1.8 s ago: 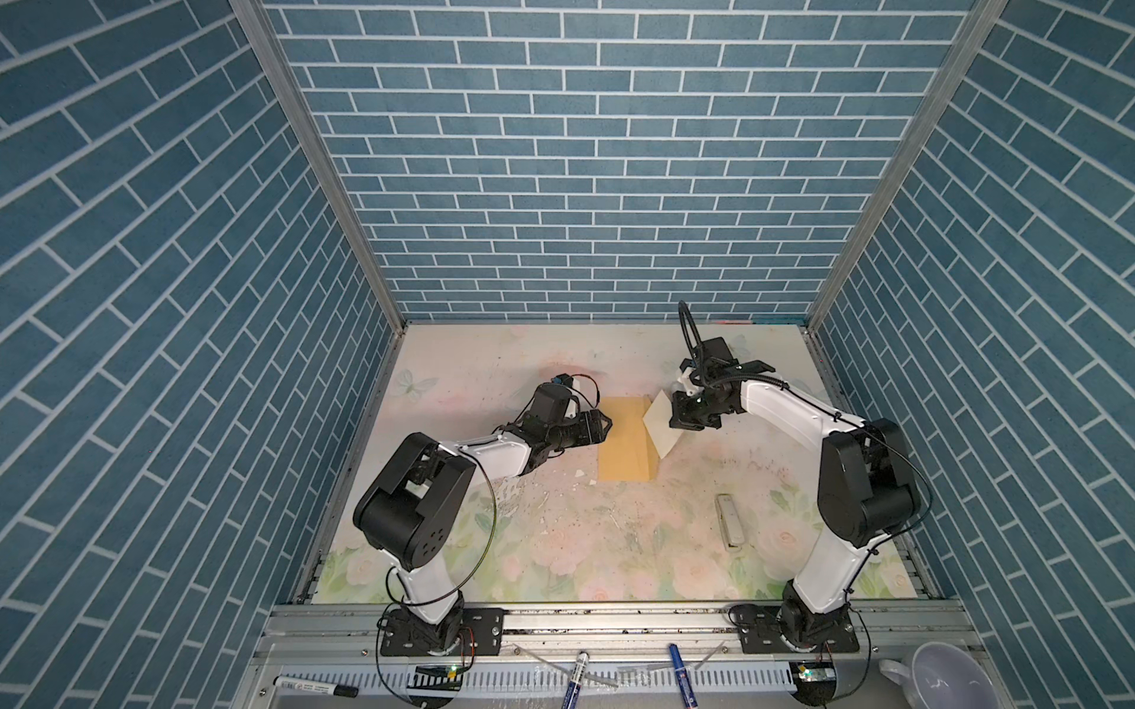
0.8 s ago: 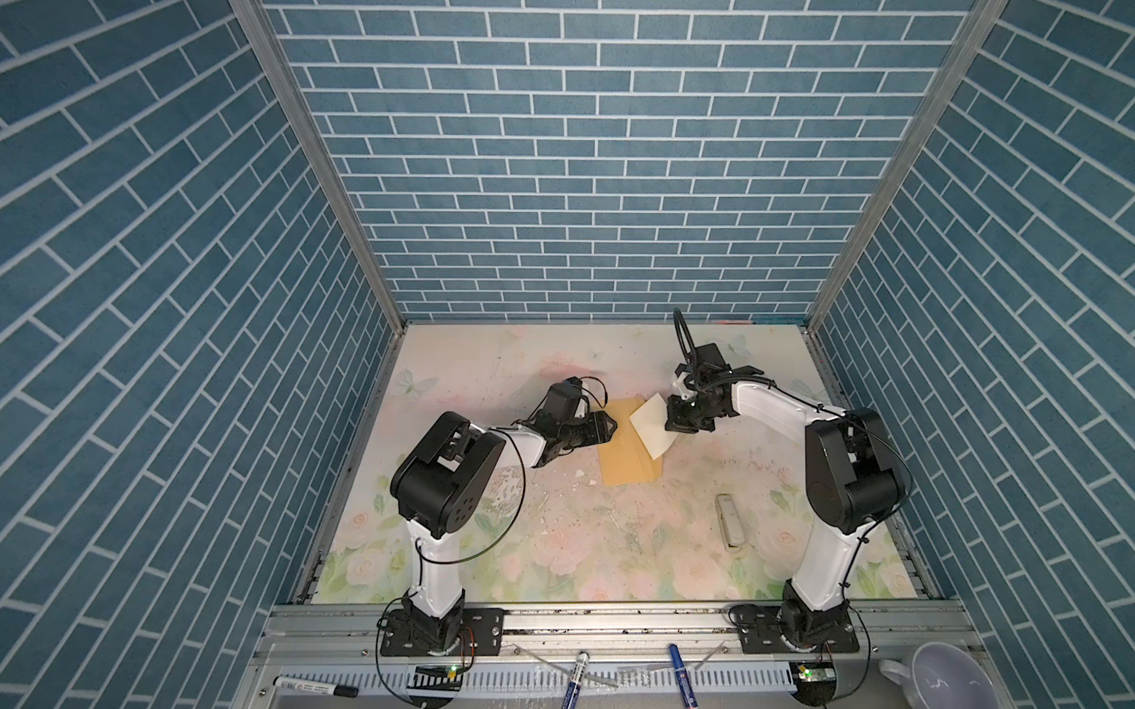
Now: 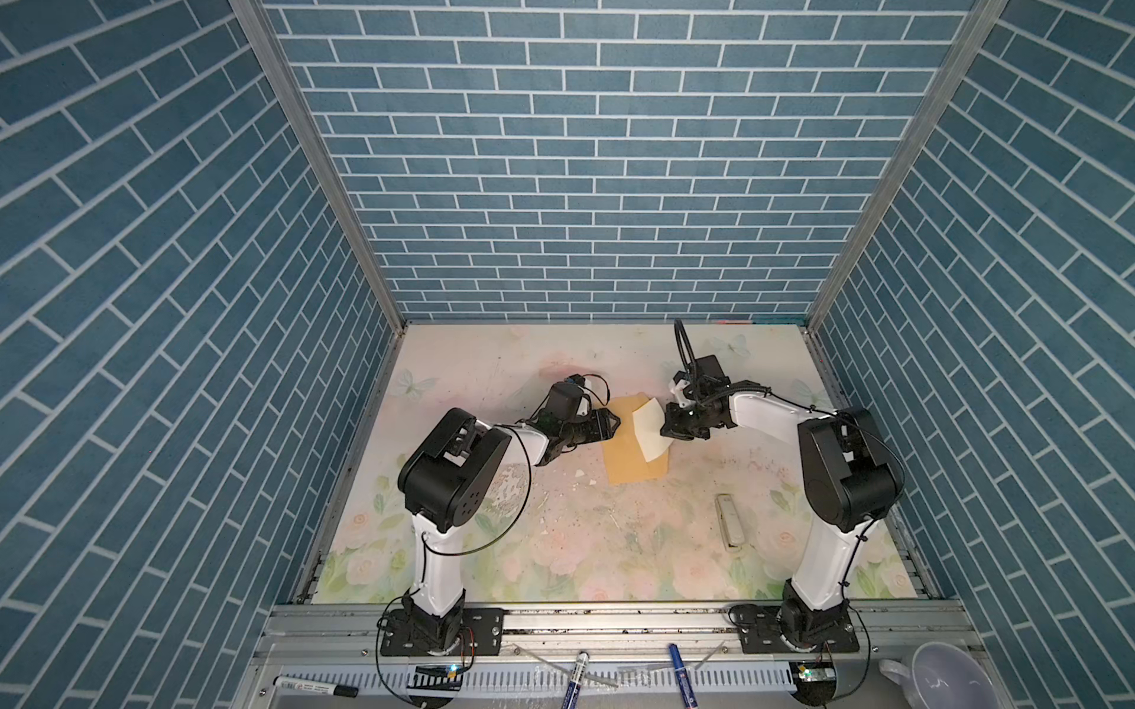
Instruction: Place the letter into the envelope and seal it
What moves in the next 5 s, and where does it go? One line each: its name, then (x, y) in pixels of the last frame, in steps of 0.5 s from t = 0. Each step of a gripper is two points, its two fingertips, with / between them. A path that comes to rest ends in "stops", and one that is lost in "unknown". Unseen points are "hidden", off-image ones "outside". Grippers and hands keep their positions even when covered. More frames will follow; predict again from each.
robot's left gripper: (598, 426)/(619, 422) (600, 426)/(620, 421) (600, 425)/(621, 420) (600, 425)/(620, 420) (600, 430)/(620, 425) (608, 437)/(625, 433) (613, 439)/(626, 436) stops

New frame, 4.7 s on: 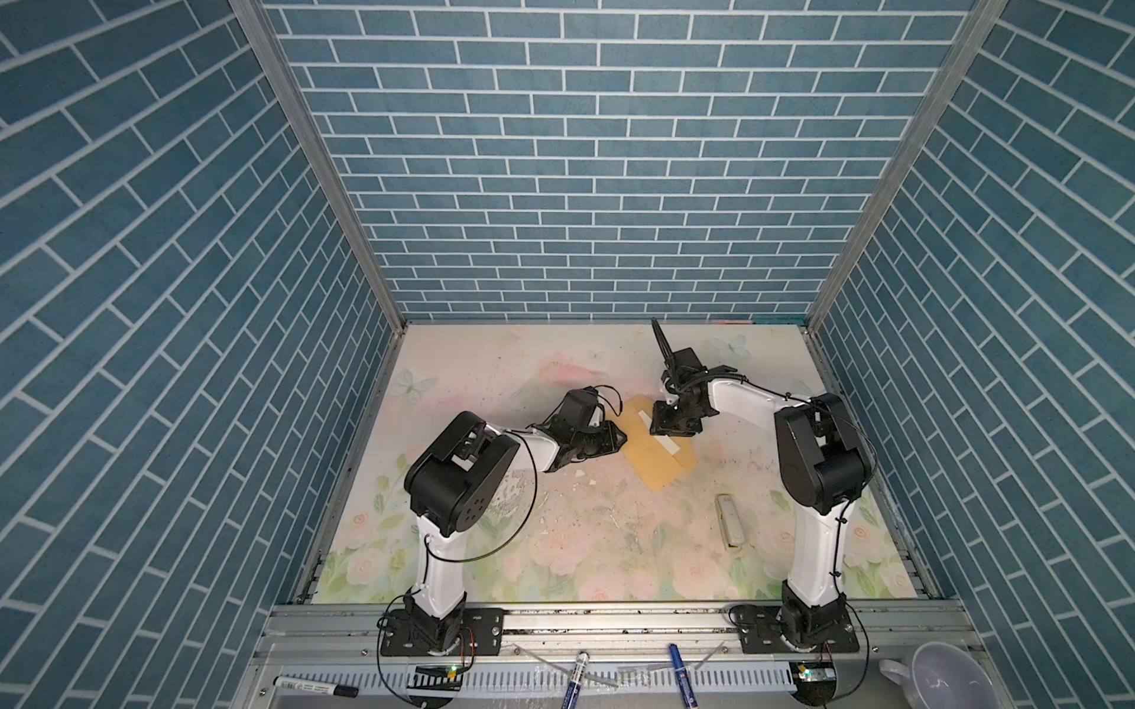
tan envelope: (654, 443) (654, 443) (651, 441) (650, 441) (645, 440) (632, 436) (626, 407) (618, 417) (617, 428) (621, 429) hidden
white folded letter: (656, 438) (654, 440) (651, 440) (650, 440) (646, 438) (636, 433) (628, 408) (620, 421) hidden hidden hidden
robot's left gripper: (617, 441)/(627, 438) (617, 440)/(627, 438) (614, 440)/(627, 437) (603, 402)/(628, 400) (569, 391)/(610, 396) (560, 397)/(602, 404) (556, 392)/(599, 401) (554, 396)/(597, 405) (576, 402)/(612, 418) (638, 413)/(665, 437) (636, 426)/(654, 443)
robot's right gripper: (650, 433)/(666, 434) (645, 434)/(660, 436) (642, 424)/(659, 427) (662, 379)/(693, 381) (656, 414)/(679, 416) (654, 420)/(654, 420) (648, 391)/(648, 391) (630, 402)/(635, 410) (653, 389)/(679, 409) (700, 399)/(733, 414) (702, 399)/(731, 413)

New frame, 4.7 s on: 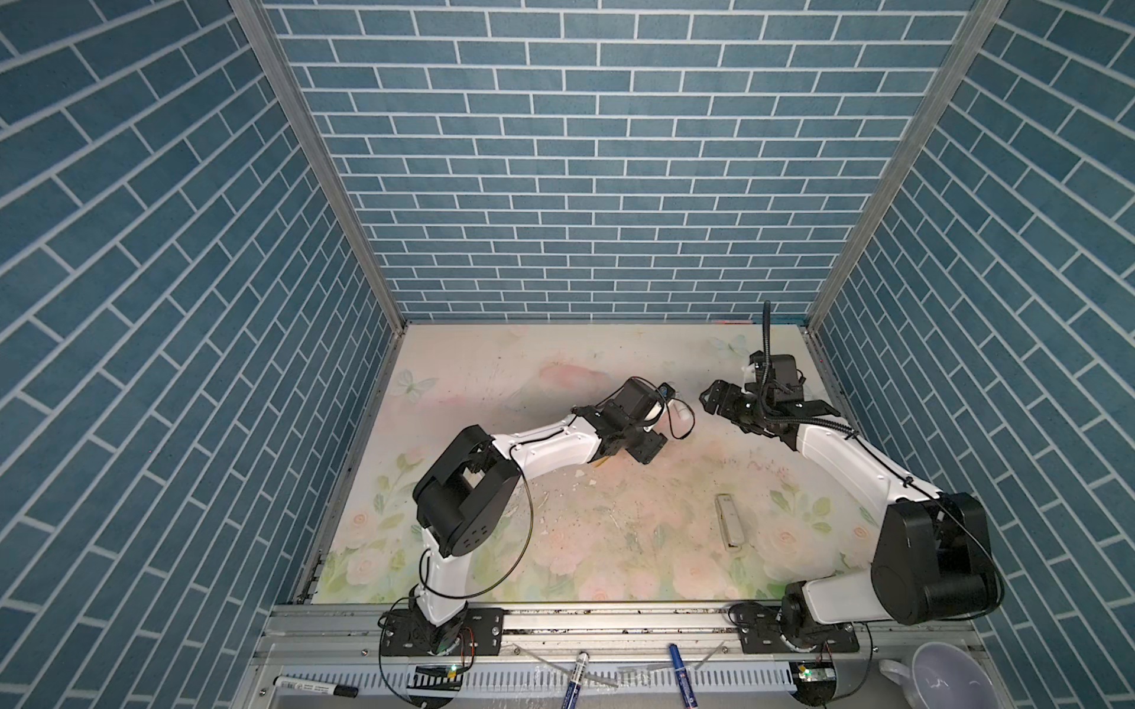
tan envelope: (621, 431) hidden hidden (617, 448) stops
robot's left gripper: (639, 422)/(661, 443) (637, 431)/(646, 440) (629, 438)/(630, 438) (622, 465)/(622, 465) (624, 475)/(624, 481) (623, 442)/(633, 473) (586, 406)/(622, 439) stops
robot's right gripper: (702, 397)/(732, 411) (700, 401)/(728, 414) (699, 404)/(728, 416) (697, 402)/(728, 411) (694, 409)/(728, 419) (685, 390)/(717, 393) (666, 383)/(695, 380) (667, 398)/(686, 395) stops

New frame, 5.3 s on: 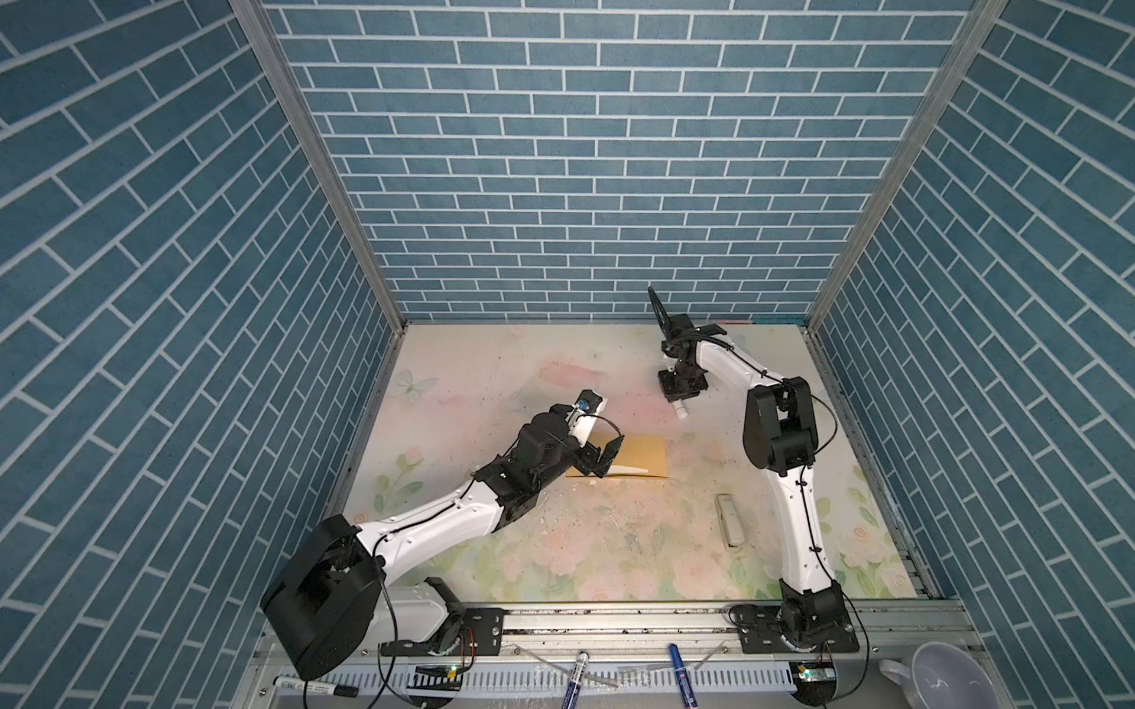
white glue stick: (677, 401) (667, 382) (656, 363) (643, 355) (629, 365) (617, 372) (606, 378) (605, 393) (605, 409) stops
clear glue stick cap: hidden hidden hidden (647, 333) (632, 342) (622, 351) (613, 359) (614, 376) (617, 395) (619, 400) (622, 403)
robot's left gripper: (584, 409)/(622, 437) (590, 395)/(629, 415) (610, 375)/(646, 393) (618, 376)/(648, 391) (614, 372)/(639, 383) (619, 378)/(630, 383) (609, 386)/(618, 392) (597, 403)/(606, 412) (598, 413)/(606, 422) stops
robot's right gripper: (668, 400)/(677, 398) (668, 341)/(678, 341) (656, 341)/(664, 340) (634, 349)/(641, 347) (619, 358)/(626, 355) (611, 365)/(618, 362) (607, 377)/(623, 369) (628, 366)/(651, 352) (631, 384)/(655, 371) (620, 400)/(636, 392) (615, 405)/(625, 400)

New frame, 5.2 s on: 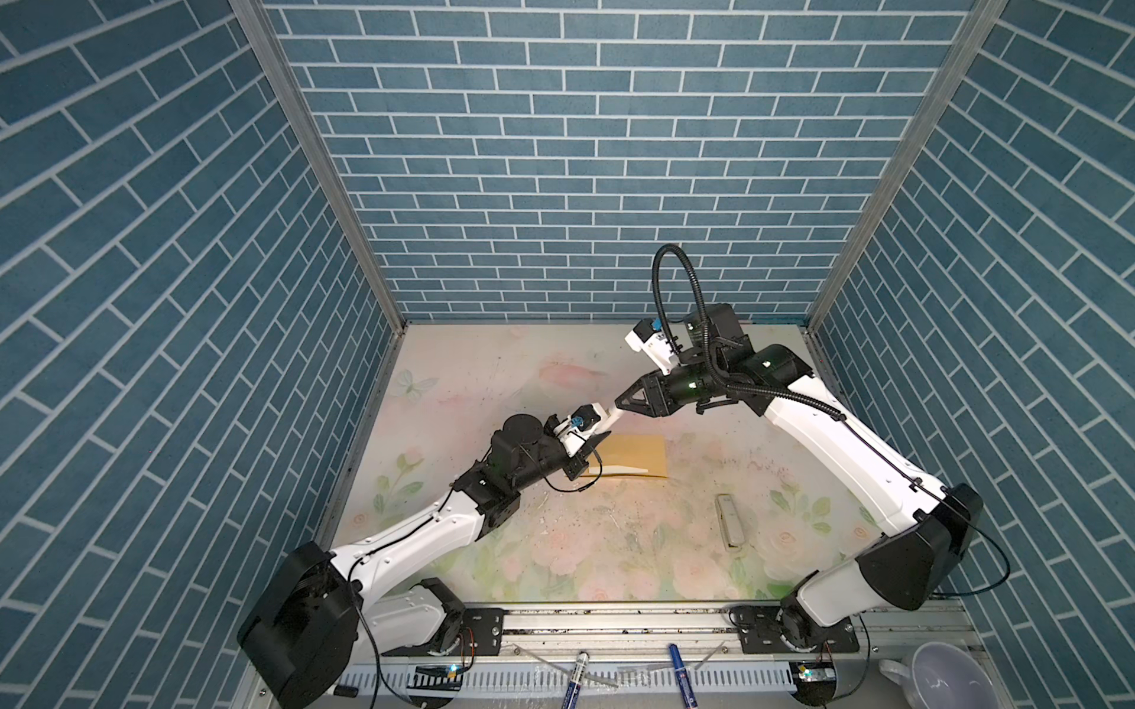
white glue stick: (608, 418) (608, 420) (610, 419) (611, 418) (612, 418) (612, 418) (611, 419) (610, 420) (610, 419) (606, 407) (603, 387)
clear glue stick cap: (622, 404) (623, 406) (624, 404) (627, 399) (630, 395) hidden hidden hidden hidden hidden (699, 402)
robot's left gripper: (602, 421)/(609, 431) (602, 424)/(609, 434) (604, 423)/(611, 434) (605, 422)/(612, 432) (605, 422)/(612, 433) (605, 423)/(612, 433) (604, 423)/(611, 434) (604, 424)/(611, 434) (604, 425)/(611, 435) (602, 417)/(610, 426) (603, 393)/(612, 399)
robot's right gripper: (616, 404)/(624, 401) (617, 407)/(623, 404) (619, 405)/(626, 401) (623, 401)/(630, 397) (638, 385)/(646, 382) (690, 364)/(699, 364) (695, 398)/(704, 398) (696, 398)/(705, 398) (693, 402)/(708, 402) (698, 380)/(726, 380) (663, 356)/(683, 349)

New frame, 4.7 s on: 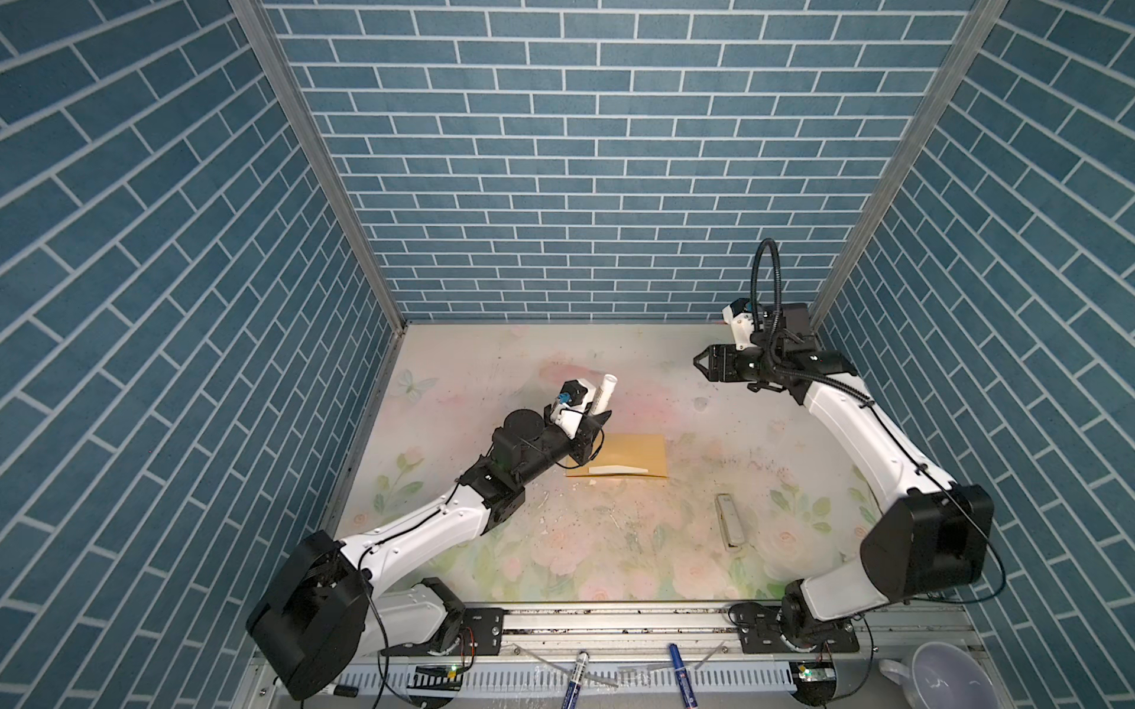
white glue stick: (603, 395) (603, 379) (605, 376) (605, 376) (611, 380) (624, 392) (624, 398) (624, 401) (624, 395) (607, 374) (590, 365)
robot's left gripper: (601, 404)/(610, 412) (607, 390)/(617, 396) (611, 388)/(620, 393) (612, 389)/(621, 394) (606, 388)/(628, 402) (601, 389)/(622, 415) (617, 393)/(629, 414) (622, 393)/(630, 407) (627, 394)/(631, 400) (609, 373)/(615, 376) (584, 359)/(591, 357)
robot's right gripper: (693, 362)/(720, 361) (631, 364)/(647, 352) (604, 368)/(618, 356) (595, 369)/(604, 361) (601, 371)/(606, 366) (612, 383)/(616, 375) (612, 394)/(614, 385) (610, 395)/(613, 387) (609, 390)/(612, 381) (629, 392)/(647, 362) (602, 395)/(622, 367)

